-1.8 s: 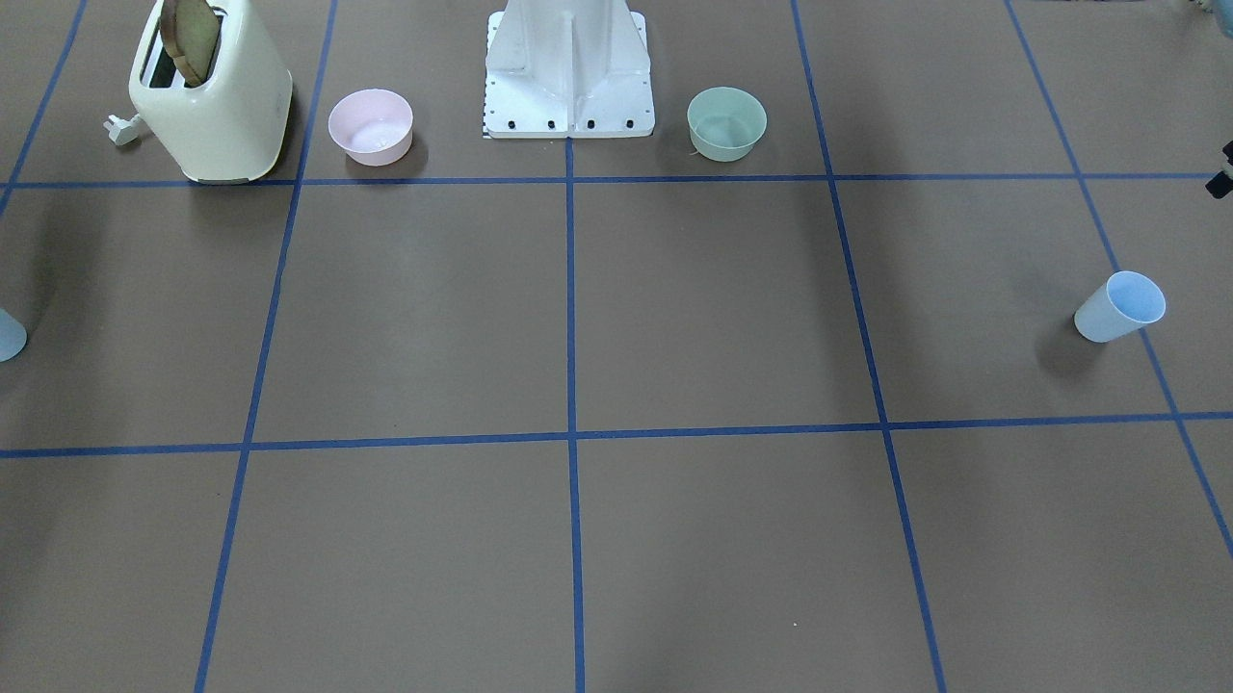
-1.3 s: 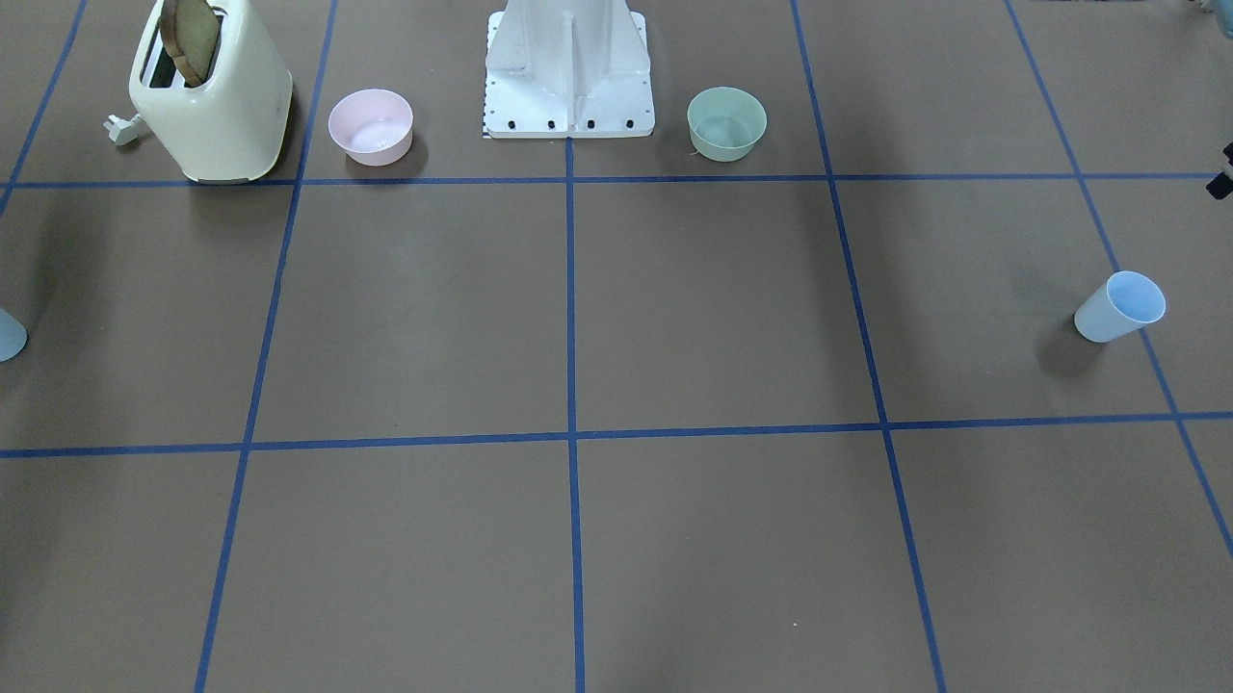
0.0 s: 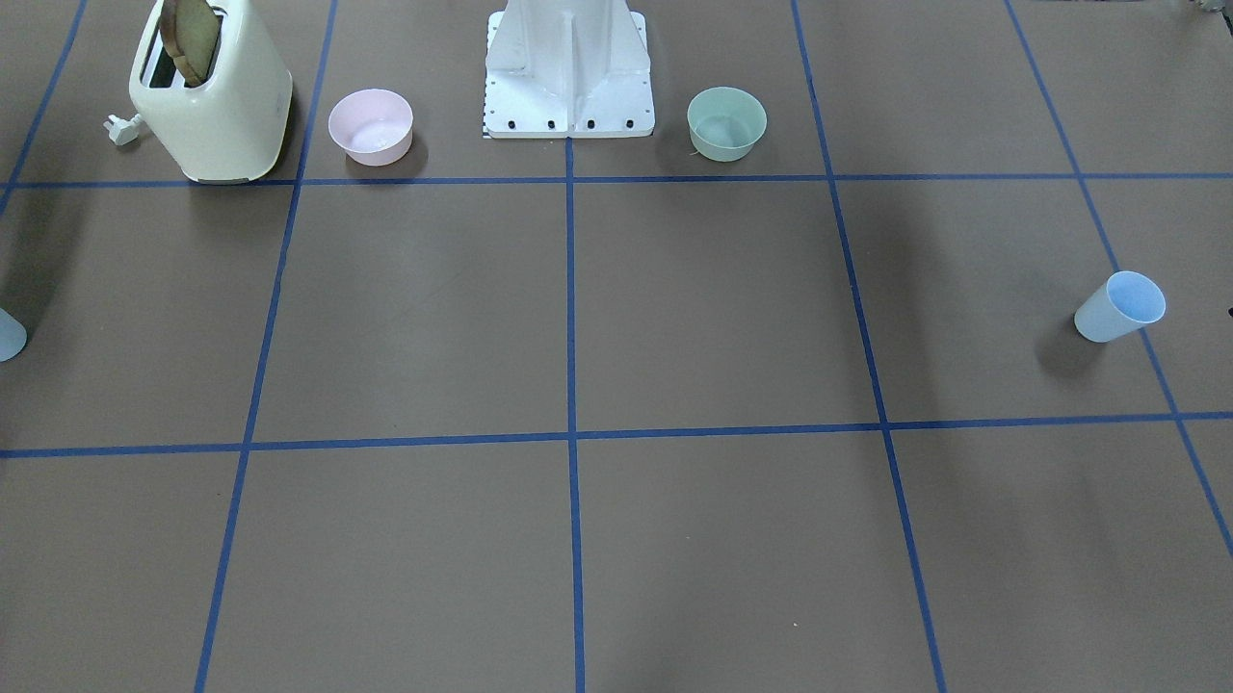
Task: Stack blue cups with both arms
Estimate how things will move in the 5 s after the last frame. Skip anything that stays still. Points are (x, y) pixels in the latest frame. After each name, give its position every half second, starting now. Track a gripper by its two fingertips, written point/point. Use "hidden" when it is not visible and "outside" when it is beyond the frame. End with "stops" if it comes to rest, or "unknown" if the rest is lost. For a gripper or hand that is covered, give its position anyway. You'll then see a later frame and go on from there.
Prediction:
robot's left gripper: outside outside/(1221, 341) outside/(1216, 327) outside/(1178, 313) (1226, 318)/(1164, 311) (1218, 313)/(1158, 306) (1212, 315)/(1152, 308) (1205, 312)/(1145, 304) (1191, 311)/(1134, 303) (1169, 314)/(1137, 309) (1145, 318)/(1144, 318)

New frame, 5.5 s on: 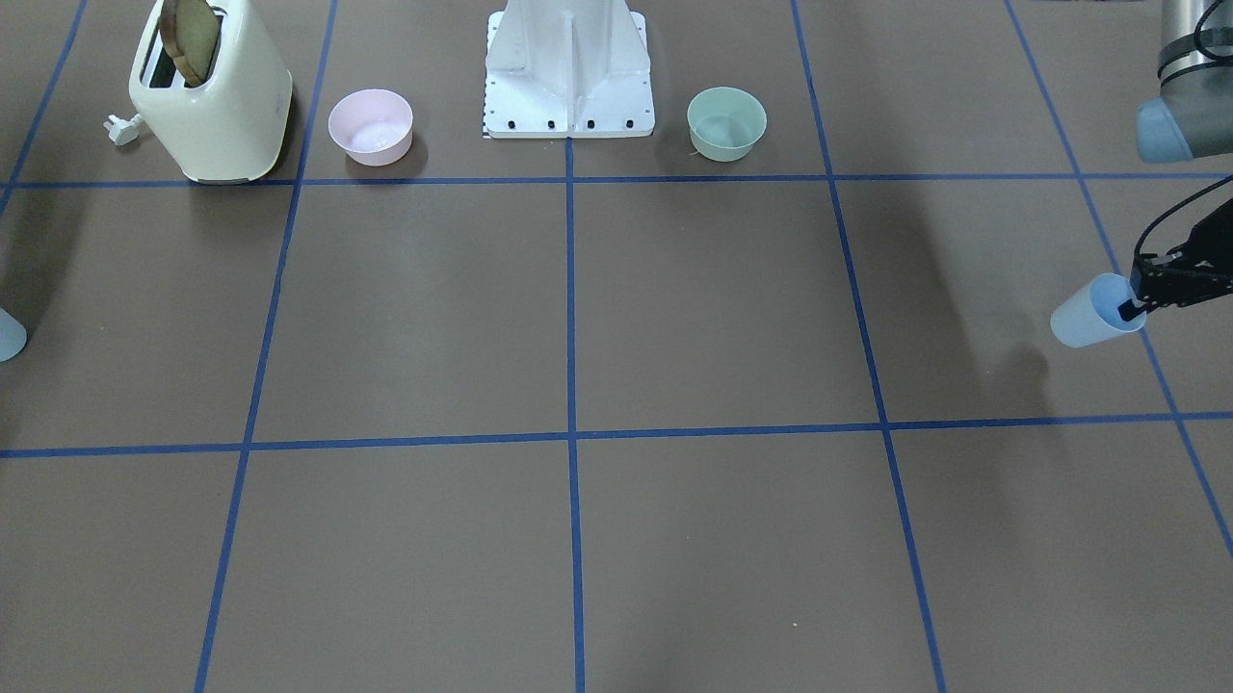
light blue cup: (1098, 312) (1043, 310) (983, 307) (912, 302) (841, 297) (820, 298) (803, 298) (782, 296) (679, 291) (621, 289) (579, 286)
light blue cup: (0, 329) (0, 329) (0, 329) (0, 329) (0, 329) (0, 329) (0, 339) (0, 354) (22, 400) (68, 430) (110, 453)
robot's left gripper: (1125, 316)/(1123, 316) (1083, 305)/(1081, 305) (1010, 312)/(1008, 312) (907, 305)/(905, 305) (860, 300)/(859, 300) (849, 300)/(847, 300) (846, 301)/(844, 301) (810, 298)/(808, 298) (706, 291)/(703, 291) (628, 286)/(626, 287) (607, 282)/(605, 282)
robot's right gripper: outside outside outside outside outside outside outside outside outside (39, 441)/(37, 441) (73, 454)/(70, 454)

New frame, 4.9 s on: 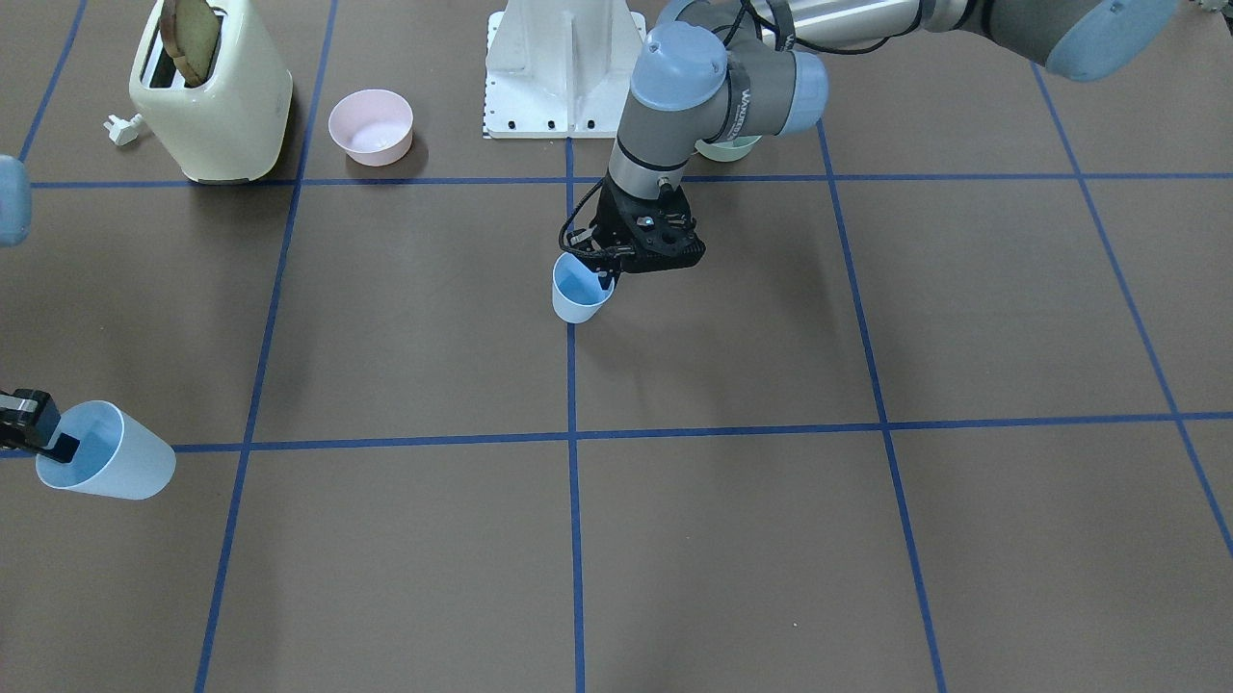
light blue cup: (108, 452) (118, 456) (129, 458) (164, 448) (304, 396) (444, 343) (492, 309) (535, 276) (572, 248) stops
robot's left gripper: (609, 283)/(607, 283) (603, 280)/(602, 280) (607, 279)/(598, 280) (612, 274)/(578, 276) (698, 272)/(630, 266) (969, 312)/(898, 299) (1179, 332)/(1101, 318) (1214, 336)/(1134, 324) stops
robot's right gripper: (70, 453)/(68, 453) (80, 458)/(78, 458) (90, 460)/(88, 460) (105, 458)/(102, 458) (215, 430)/(213, 430) (409, 346)/(407, 346) (498, 277)/(495, 277) (536, 250)/(534, 250) (542, 243)/(540, 243) stops

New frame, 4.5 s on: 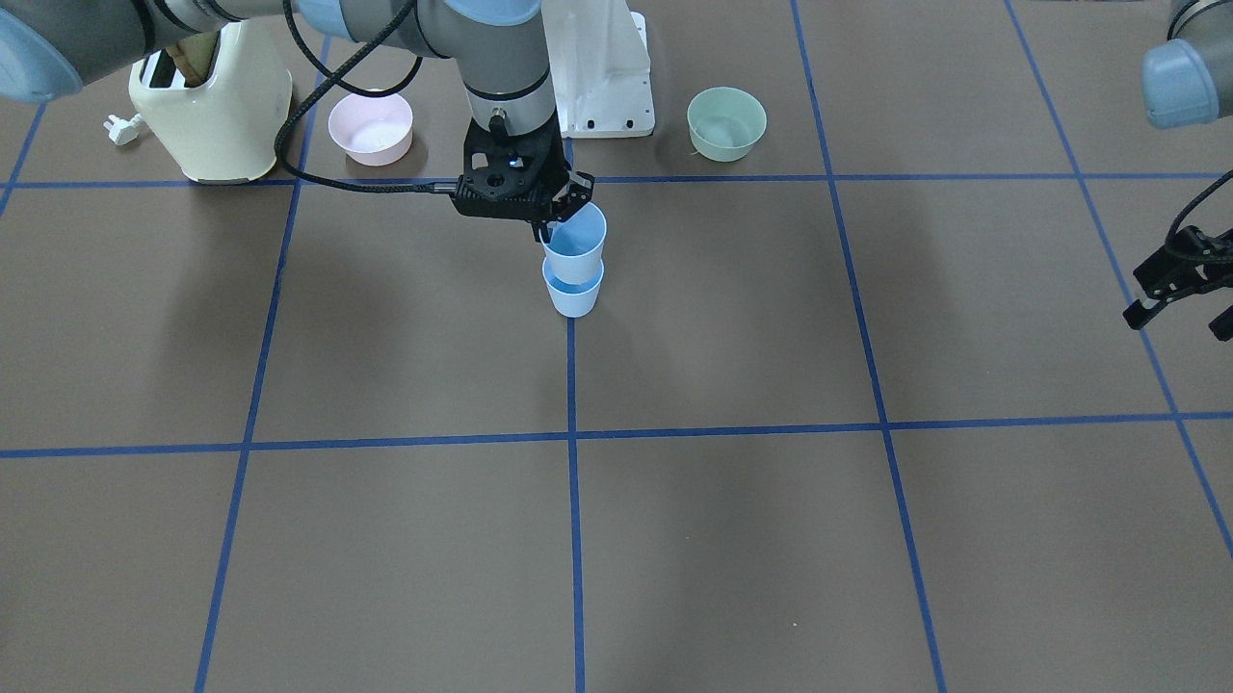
light blue cup: (572, 243) (572, 243) (572, 243) (572, 244) (572, 249) (572, 261) (572, 271) stops
robot's left gripper: (1213, 335)/(1133, 324) (1212, 335)/(1132, 324) (1211, 335)/(1131, 324) (1210, 336)/(1131, 325) (1210, 337)/(1130, 326) (1210, 339)/(1131, 328) (1210, 340)/(1131, 330) (1211, 339)/(1132, 328) outside/(1166, 317) outside/(1223, 309) outside
robot's right gripper: (543, 238)/(541, 238) (540, 239)/(538, 239) (543, 237)/(541, 236) (543, 236)/(541, 235) (542, 240)/(540, 240) (544, 239)/(542, 239) (553, 243)/(525, 240) (547, 250)/(471, 248) (322, 327)/(229, 328) outside outside

